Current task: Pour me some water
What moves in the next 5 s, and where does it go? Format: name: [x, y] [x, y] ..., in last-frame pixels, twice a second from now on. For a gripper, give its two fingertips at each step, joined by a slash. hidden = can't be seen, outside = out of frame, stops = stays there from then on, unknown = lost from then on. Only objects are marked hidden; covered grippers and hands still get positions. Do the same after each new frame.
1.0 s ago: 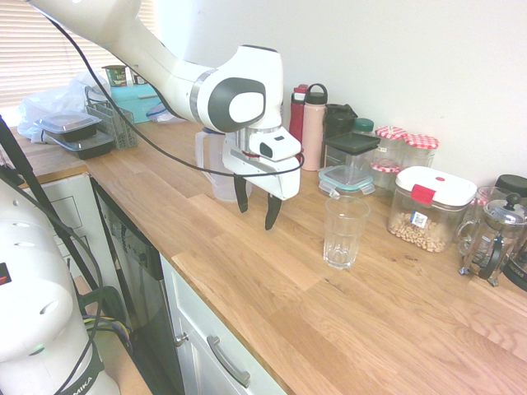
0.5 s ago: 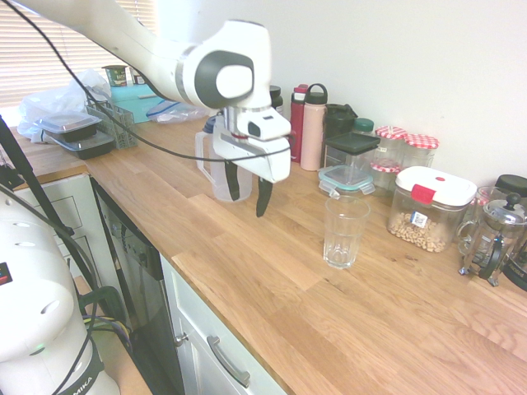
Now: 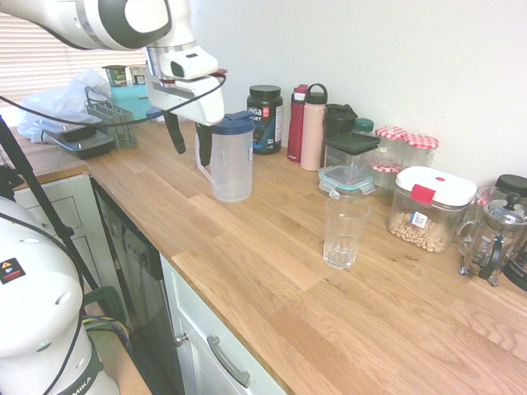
clear pitcher with blue lid: [229, 157] [229, 157] [229, 157] [229, 157] [228, 155] [223, 146] [212, 151] [221, 201] [268, 239] [331, 247] [362, 239]
gripper: [207, 160]/[185, 150] [202, 151]/[181, 144] [217, 155]/[199, 147] [214, 151]/[204, 146] [213, 151]/[207, 148] [204, 143]/[203, 142] [192, 143]/[190, 142] [201, 189]/[197, 189] [267, 261]/[261, 260] [360, 247]/[354, 247] [378, 193]/[373, 194]

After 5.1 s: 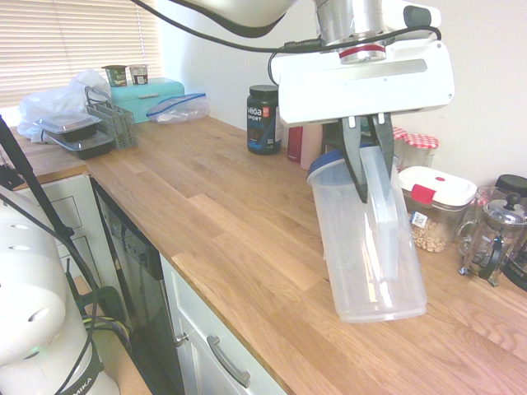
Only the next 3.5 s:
clear pitcher with blue lid: [366, 235] [373, 238] [375, 231] [363, 237] [331, 241] [269, 206] [220, 163] [218, 149]
gripper: [376, 189]/[371, 189] [378, 190]/[373, 191] [381, 184]/[377, 185] [379, 206]/[373, 206] [350, 223]/[345, 222] [233, 194]/[229, 192] [198, 155]/[196, 154] [197, 136]/[196, 135]

